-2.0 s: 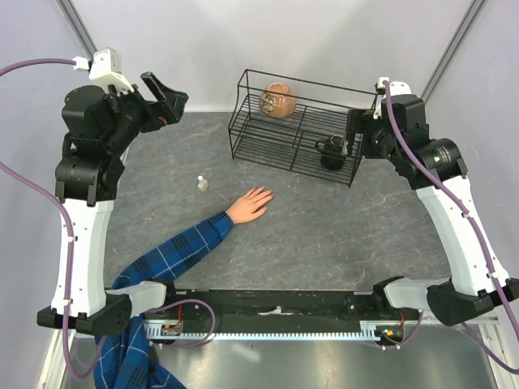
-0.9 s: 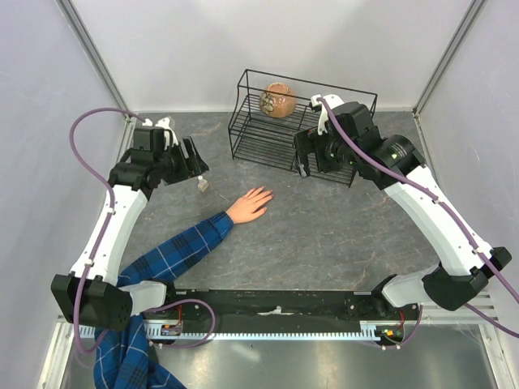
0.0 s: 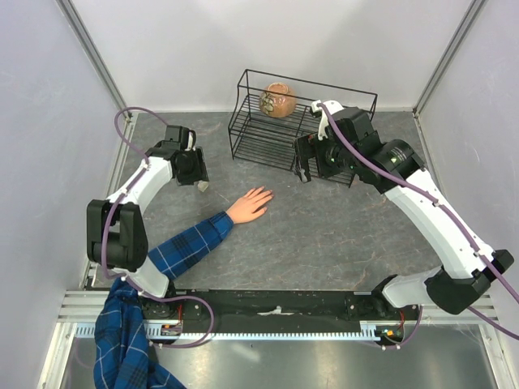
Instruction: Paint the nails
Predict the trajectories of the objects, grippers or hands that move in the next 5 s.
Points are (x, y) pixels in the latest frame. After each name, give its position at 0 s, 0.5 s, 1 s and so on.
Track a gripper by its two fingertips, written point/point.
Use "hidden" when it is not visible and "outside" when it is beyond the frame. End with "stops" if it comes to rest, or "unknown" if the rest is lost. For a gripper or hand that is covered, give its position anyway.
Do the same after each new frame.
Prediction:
robot's left gripper: (194, 183)/(207, 179) (195, 180)/(206, 178) (197, 178)/(205, 177) (200, 178)/(206, 177) (190, 176)/(207, 174) (155, 189)/(171, 179) (149, 220)/(163, 209) (151, 227)/(165, 218) (150, 227)/(164, 218) (160, 226)/(174, 219) (174, 207)/(189, 200)
robot's right gripper: (296, 171)/(325, 161) (296, 171)/(325, 161) (297, 172)/(326, 162) (298, 175)/(327, 165) (290, 175)/(318, 165) (221, 182)/(244, 169) (197, 183)/(213, 174) (193, 186)/(206, 178) (196, 184)/(206, 178) (202, 178)/(202, 178) (218, 170)/(218, 170)

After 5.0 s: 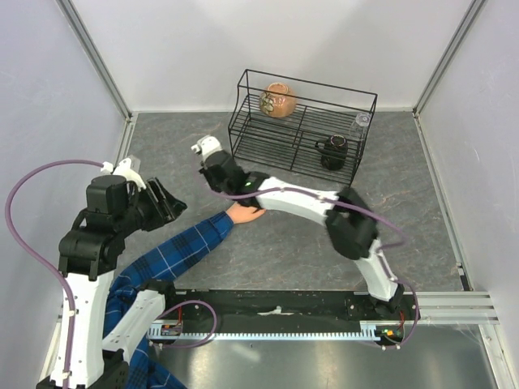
glass nail polish bottle: hidden (259, 160) (267, 159) (270, 158) (269, 150) (268, 148) (266, 146) (265, 147) (266, 145) (265, 146) (263, 155)
robot's left gripper: (171, 210)/(186, 204) (218, 184)/(229, 188) (252, 168)/(261, 179) (260, 159)/(269, 169) (269, 148)/(275, 156) (269, 143)/(277, 152) (271, 141)/(275, 145) (270, 148)/(273, 151) (271, 147)/(274, 150) (272, 149)/(274, 152) (272, 164)/(271, 167)
robot's right gripper: (213, 175)/(213, 175) (262, 144)/(262, 144) (275, 152)/(275, 152) (274, 146)/(274, 146) (273, 141)/(273, 141) (272, 140)/(272, 140) (262, 137)/(282, 135) (277, 129)/(292, 125) (263, 135)/(275, 132) (266, 135)/(266, 135) (261, 149)/(261, 149)

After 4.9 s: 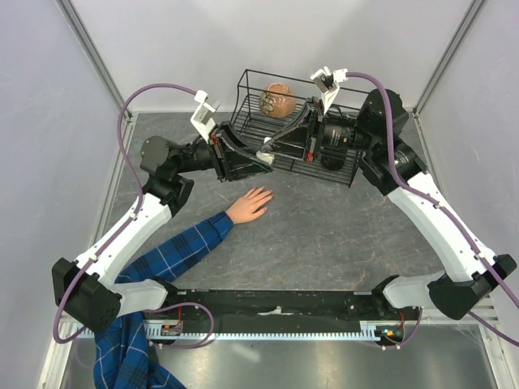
glass nail polish bottle: (265, 159) (258, 145) hidden hidden (260, 141) (248, 132) (242, 126) (242, 132) (250, 135) stops
white nail polish brush cap: (267, 143) hidden hidden hidden (263, 126) (249, 119) (244, 112) (245, 117) (252, 122) (257, 125) hidden
robot's left gripper: (273, 161)/(272, 165) (265, 134)/(267, 137) (267, 127)/(271, 129) (270, 131)/(274, 134) (268, 153)/(267, 157) (254, 132)/(256, 135) (249, 127)/(252, 131) (250, 133)/(253, 136) (267, 154)/(265, 158) (253, 128)/(256, 132) (261, 133)/(265, 137)
robot's right gripper: (262, 146)/(262, 146) (263, 132)/(281, 121) (251, 118)/(268, 114) (264, 119)/(264, 119) (258, 141)/(258, 141) (260, 138)/(275, 127) (237, 113)/(256, 106) (243, 120)/(243, 120) (255, 140)/(255, 140) (263, 128)/(277, 117) (245, 120)/(260, 115)

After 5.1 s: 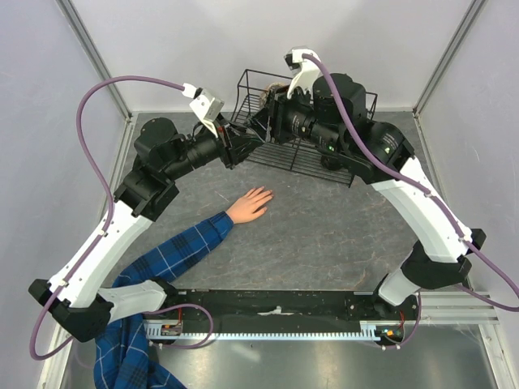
glass nail polish bottle: (254, 135) (264, 142) (256, 140) (255, 136) (260, 142) (266, 153) (265, 139) (261, 131) (265, 141) (259, 132) (261, 134)
white nail polish brush cap: hidden (268, 126) (261, 127) hidden hidden (271, 137) (270, 127) hidden (268, 125) (263, 119) hidden
robot's left gripper: (261, 133)/(265, 137) (273, 143)/(274, 147) (268, 149)/(266, 153) (263, 132)/(265, 136) (265, 134)/(268, 138) (276, 157)/(274, 162) (274, 142)/(274, 147) (267, 130)/(270, 134) (278, 147)/(278, 152) (272, 147)/(272, 152) (269, 133)/(271, 138)
robot's right gripper: (248, 121)/(259, 117) (260, 127)/(261, 126) (259, 142)/(259, 126) (259, 117)/(281, 106) (253, 119)/(256, 118) (257, 142)/(257, 139) (262, 143)/(270, 121) (256, 115)/(267, 109) (263, 130)/(263, 129) (260, 141)/(262, 128) (261, 116)/(279, 104)

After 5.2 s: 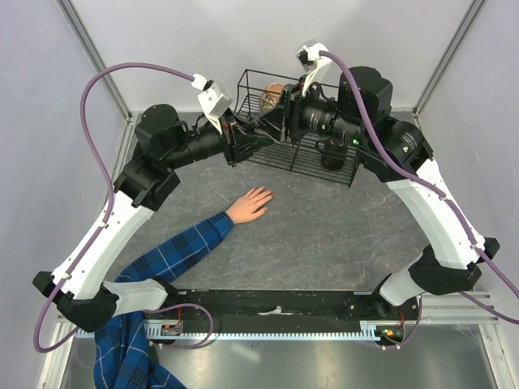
glass nail polish bottle: (263, 135) (272, 147) (263, 138) (256, 131) (251, 134) (258, 147) (255, 150) (250, 141) (249, 143) (250, 145) (251, 148)
white nail polish brush cap: hidden (277, 130) (270, 126) (260, 118) (256, 120) hidden (262, 138) (255, 128) hidden hidden hidden
robot's left gripper: (270, 133)/(273, 138) (281, 148)/(279, 153) (274, 144)/(274, 149) (262, 133)/(265, 138) (258, 135)/(261, 139) (270, 156)/(270, 161) (265, 154)/(264, 158) (254, 143)/(256, 148) (255, 145)/(257, 149) (256, 147)/(258, 151) (258, 150)/(260, 155)
robot's right gripper: (255, 120)/(264, 115) (262, 133)/(263, 129) (254, 140)/(262, 121) (259, 122)/(281, 108) (249, 124)/(265, 115) (259, 140)/(260, 138) (255, 149)/(264, 130) (252, 124)/(268, 117) (245, 130)/(260, 124) (251, 132)/(257, 129) (250, 139)/(259, 134)

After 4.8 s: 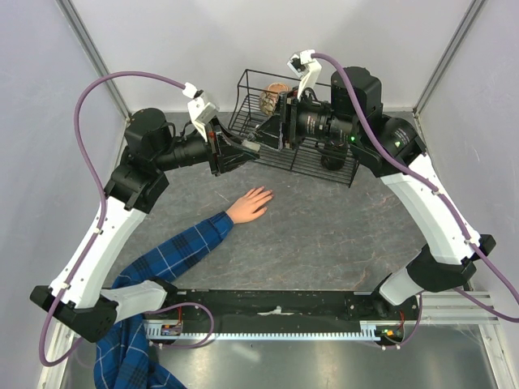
glass nail polish bottle: (251, 147) (252, 149) (252, 150) (252, 152) (255, 163) (255, 164) (255, 164) (244, 154) (241, 139) (238, 124) (238, 119)
white nail polish brush cap: hidden hidden hidden (259, 137) (263, 146) (264, 146) (269, 144) (281, 138) (277, 166) (272, 197) (270, 206)
robot's left gripper: (257, 148)/(259, 153) (258, 153)/(260, 157) (258, 154)/(260, 158) (259, 156)/(260, 161) (262, 168)/(262, 173) (261, 169)/(262, 174) (260, 168)/(261, 172) (252, 159)/(254, 164) (233, 136)/(236, 141) (241, 124)/(245, 128) (244, 121)/(247, 125)
robot's right gripper: (250, 136)/(259, 131) (252, 137)/(259, 133) (253, 139)/(259, 135) (256, 139)/(259, 138) (261, 147)/(263, 145) (262, 147)/(264, 144) (267, 144)/(269, 141) (279, 135)/(281, 133) (280, 174)/(283, 174) (271, 202)/(274, 201) (271, 202)/(274, 201)

